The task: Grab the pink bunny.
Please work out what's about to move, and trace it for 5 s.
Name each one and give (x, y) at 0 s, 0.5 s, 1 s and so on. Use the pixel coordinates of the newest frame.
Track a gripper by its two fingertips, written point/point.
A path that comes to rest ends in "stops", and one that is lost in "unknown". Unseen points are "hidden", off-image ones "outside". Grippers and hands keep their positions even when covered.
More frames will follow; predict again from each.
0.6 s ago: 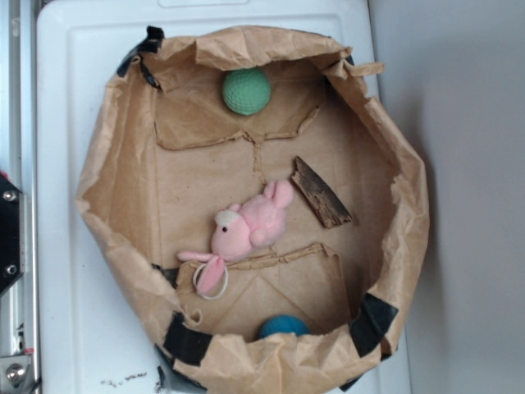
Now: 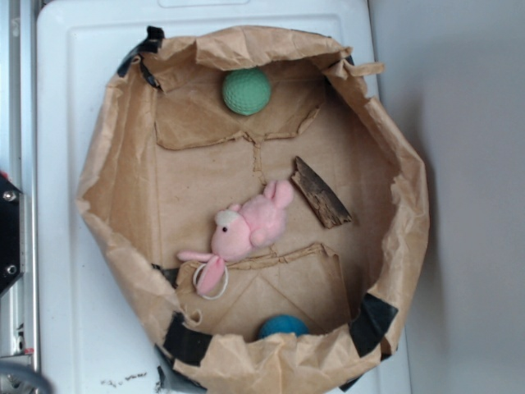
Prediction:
black robot gripper: outside outside outside (92, 234)/(98, 312) (152, 213)/(158, 291) (252, 201)/(258, 278) (305, 205)/(309, 279) (328, 197)/(331, 271) (330, 197)/(333, 271) (294, 166)/(296, 240) (237, 158)/(237, 233)

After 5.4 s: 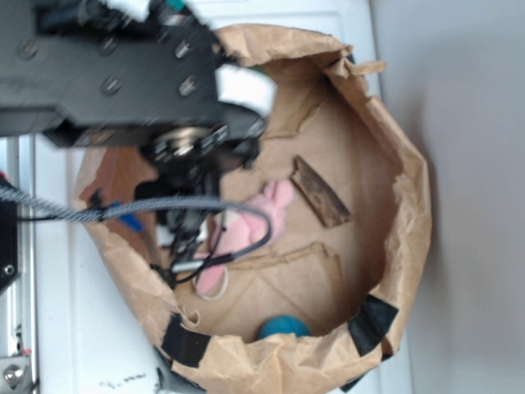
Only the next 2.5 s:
black robot gripper: (187, 156)/(185, 231) (189, 176)/(187, 251) (210, 193)/(209, 268) (241, 208)/(241, 284) (208, 230)/(213, 300) (199, 230)/(212, 296)

